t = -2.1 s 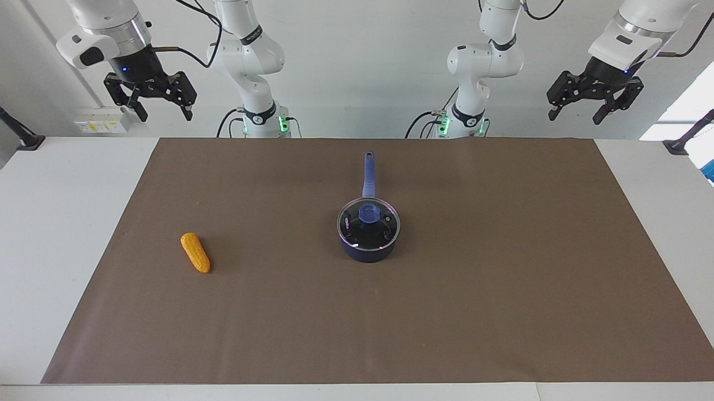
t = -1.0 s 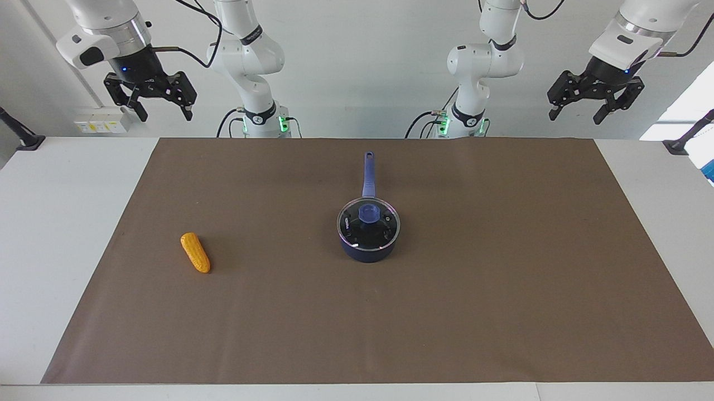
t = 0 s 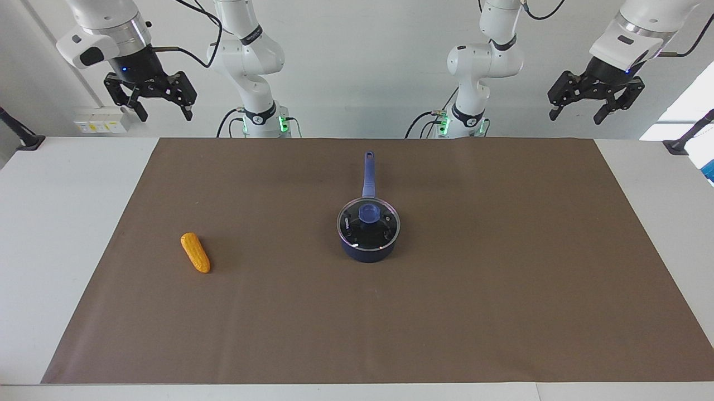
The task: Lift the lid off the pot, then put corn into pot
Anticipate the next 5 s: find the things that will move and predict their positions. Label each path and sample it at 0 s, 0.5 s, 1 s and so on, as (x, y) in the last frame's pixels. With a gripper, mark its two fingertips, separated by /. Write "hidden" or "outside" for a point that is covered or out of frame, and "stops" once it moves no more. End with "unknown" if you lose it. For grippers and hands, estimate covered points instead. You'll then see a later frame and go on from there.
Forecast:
robot's left gripper: (556, 117)/(598, 120) (554, 118)/(596, 121) (537, 123)/(579, 128) (483, 139)/(524, 147) (426, 163)/(463, 168) (383, 189)/(418, 191) (360, 206)/(393, 206) (355, 211)/(388, 211) (361, 215)/(383, 216) stops

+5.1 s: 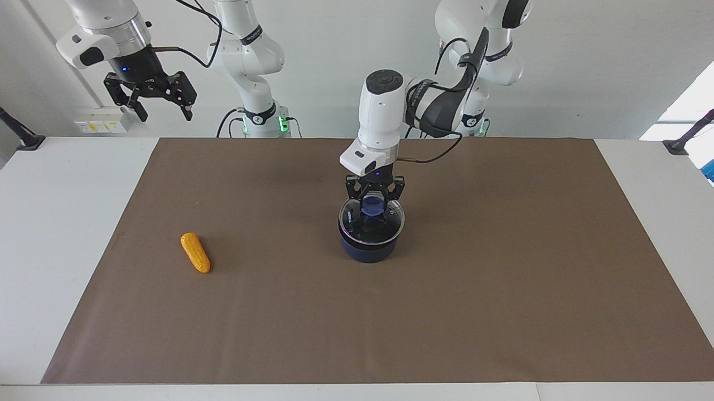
glass lid with blue knob: (371, 219) (416, 208) (489, 227) (517, 238) (527, 242) stops
robot's left gripper: (363, 210)/(384, 210) (406, 196)/(429, 197) (481, 216)/(505, 217) (510, 229)/(532, 230) (526, 235)/(547, 237) (530, 235)/(550, 238) (523, 233)/(552, 238) (533, 212)/(568, 219) (542, 170)/(584, 176) (548, 135)/(591, 139) (552, 124)/(596, 128)
robot's right gripper: (146, 118)/(188, 118) (146, 118)/(188, 118) (148, 118)/(190, 118) (145, 124)/(186, 124) (164, 200)/(202, 191) (178, 243)/(210, 226) (172, 253)/(202, 236) (179, 256)/(207, 238) (181, 262)/(209, 244) (189, 261)/(201, 254) (183, 263)/(197, 258)

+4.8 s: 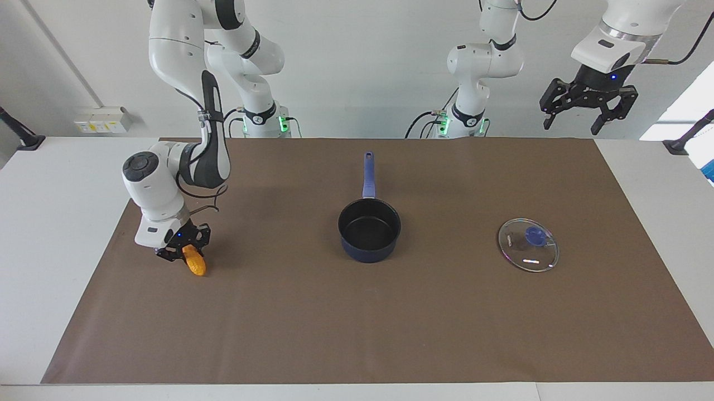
yellow corn cob: (193, 257) (184, 256) (206, 230) (286, 209) (340, 209) (361, 220) (371, 225) (371, 229) stops
robot's left gripper: (550, 127)/(594, 131) (554, 122)/(599, 126) (554, 121)/(598, 124) (556, 119)/(600, 121) stops
robot's right gripper: (187, 262)/(200, 256) (180, 258)/(194, 254) (203, 227)/(218, 226) (280, 207)/(294, 209) (340, 208)/(353, 210) (360, 222)/(374, 221) (363, 228)/(376, 226) (365, 232)/(378, 229) (364, 231)/(377, 229) (364, 231)/(376, 229) (359, 229)/(385, 224)

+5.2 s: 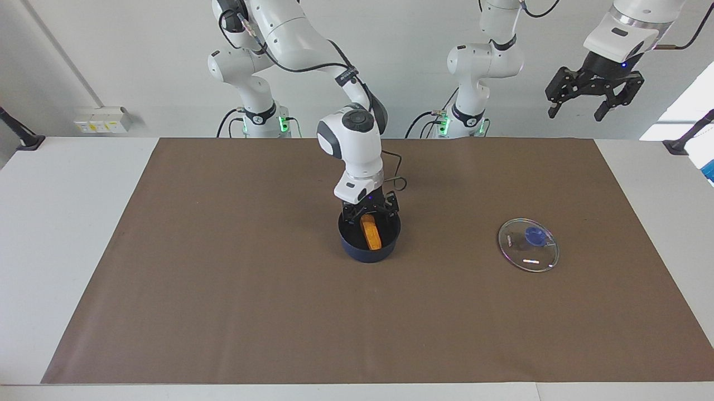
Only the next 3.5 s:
robot's right gripper: (357, 228)/(387, 223) (338, 215)/(372, 211) (284, 182)/(320, 183) (229, 153)/(267, 152) (184, 150)/(221, 150) (163, 135)/(204, 136) (160, 127)/(202, 129) (160, 116)/(202, 118)

